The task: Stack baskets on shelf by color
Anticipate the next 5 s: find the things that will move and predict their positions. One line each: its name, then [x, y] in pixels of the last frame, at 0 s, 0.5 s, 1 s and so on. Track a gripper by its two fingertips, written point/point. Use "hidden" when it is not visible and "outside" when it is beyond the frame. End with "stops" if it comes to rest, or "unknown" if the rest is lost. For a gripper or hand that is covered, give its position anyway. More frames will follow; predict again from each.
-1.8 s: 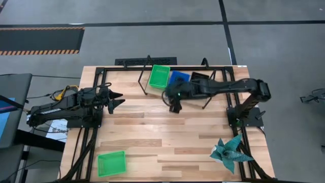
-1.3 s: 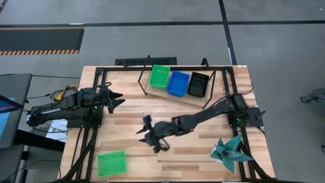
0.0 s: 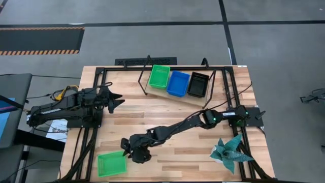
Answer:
green plastic basket: [112, 164] [112, 164] [112, 164] [114, 162] [124, 156] [136, 149] [147, 143] [147, 143] [147, 143] [141, 142] [136, 143]
robot's left gripper: [123, 96]/[125, 100] [124, 99]/[125, 103] [129, 115]/[129, 117] [121, 148]/[121, 148] [118, 158]/[118, 158] [149, 141]/[149, 141] [142, 142]/[142, 142] [125, 140]/[124, 148] [124, 139]/[123, 147] stops
robot's right gripper: [128, 158]/[123, 155] [127, 156]/[121, 153] [141, 150]/[137, 143] [170, 158]/[168, 151] [170, 159]/[169, 154] [168, 155]/[167, 150] [170, 152]/[169, 147] [161, 151]/[155, 145] [163, 145]/[156, 141] [161, 143]/[154, 140] [154, 146]/[148, 142]

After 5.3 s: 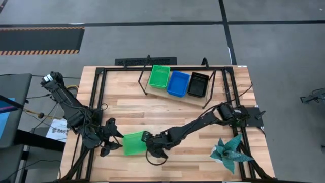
green plastic basket: [136, 143] [137, 137] [139, 123] [148, 94] [159, 75] [160, 73] [160, 73] [160, 75] stops
robot's left gripper: [124, 137]/[123, 146] [123, 137]/[122, 145] [123, 137]/[123, 145] [124, 135]/[124, 143] [124, 133]/[124, 141] [124, 132]/[124, 140] [124, 132]/[124, 140] [124, 132]/[124, 140] [127, 122]/[128, 130] [118, 102]/[118, 111] [116, 111]/[113, 119]
robot's right gripper: [152, 144]/[146, 141] [150, 141]/[146, 139] [145, 138]/[144, 138] [150, 104]/[150, 104] [158, 84]/[158, 84] [159, 82]/[159, 82] [160, 83]/[160, 82] [160, 84]/[161, 79] [158, 85]/[160, 80] [190, 89]/[189, 83] [198, 94]/[198, 89]

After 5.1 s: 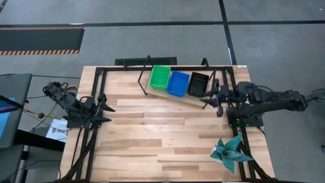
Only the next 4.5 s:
robot's left gripper: [116, 112]/[112, 120] [119, 115]/[116, 123] [124, 120]/[122, 128] [126, 116]/[124, 124] stops
robot's right gripper: [199, 99]/[199, 94] [207, 114]/[205, 109] [207, 115]/[206, 111] [204, 118]/[203, 114] stops

